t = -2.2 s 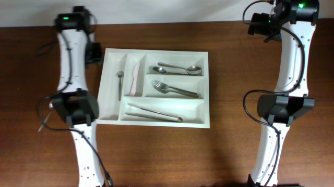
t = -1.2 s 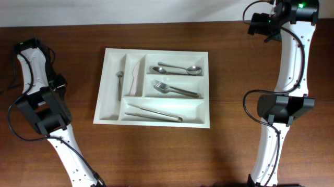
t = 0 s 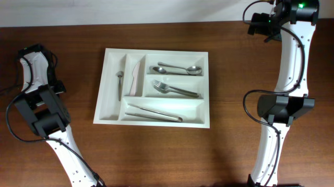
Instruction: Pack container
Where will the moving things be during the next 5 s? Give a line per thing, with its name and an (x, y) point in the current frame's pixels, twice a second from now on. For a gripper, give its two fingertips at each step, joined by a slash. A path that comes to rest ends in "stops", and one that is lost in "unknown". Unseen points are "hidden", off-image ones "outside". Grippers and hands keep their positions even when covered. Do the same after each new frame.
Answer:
small metal teaspoon: hidden (65, 76) (85, 72) (106, 69) (102, 70) (98, 70) (97, 69) (106, 63) (113, 61) (114, 72) (117, 83)
robot's left gripper: (54, 107)/(54, 107) (58, 94)/(58, 94) (104, 62)/(104, 62) (111, 59)/(111, 59) (107, 59)/(107, 59) (97, 58)/(97, 58) (100, 60)/(100, 60) (114, 47)/(114, 47) (116, 51)/(116, 51) (118, 61)/(118, 61) (112, 72)/(127, 66)

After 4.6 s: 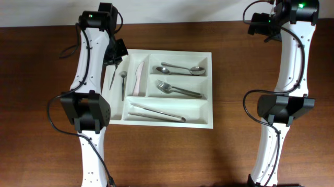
small metal teaspoon: (115, 74) (117, 86) stops
robot's left gripper: (118, 63)/(118, 63) (110, 72)/(129, 64) (108, 72)/(130, 63) (98, 70)/(121, 63) (93, 57)/(118, 49) (43, 31)/(74, 10) (65, 94)/(89, 80) (64, 116)/(87, 103) (76, 126)/(98, 115) (77, 128)/(101, 119) (77, 128)/(102, 119)

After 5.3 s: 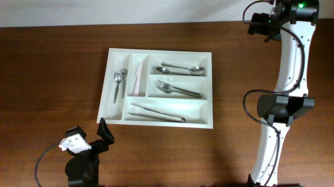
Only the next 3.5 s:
robot's right gripper: (252, 30)/(277, 36) (267, 14)/(299, 22) (276, 55)/(311, 62) (240, 110)/(268, 110) (235, 118)/(260, 118) (232, 120)/(258, 119) (230, 121)/(256, 118) (230, 121)/(256, 118)

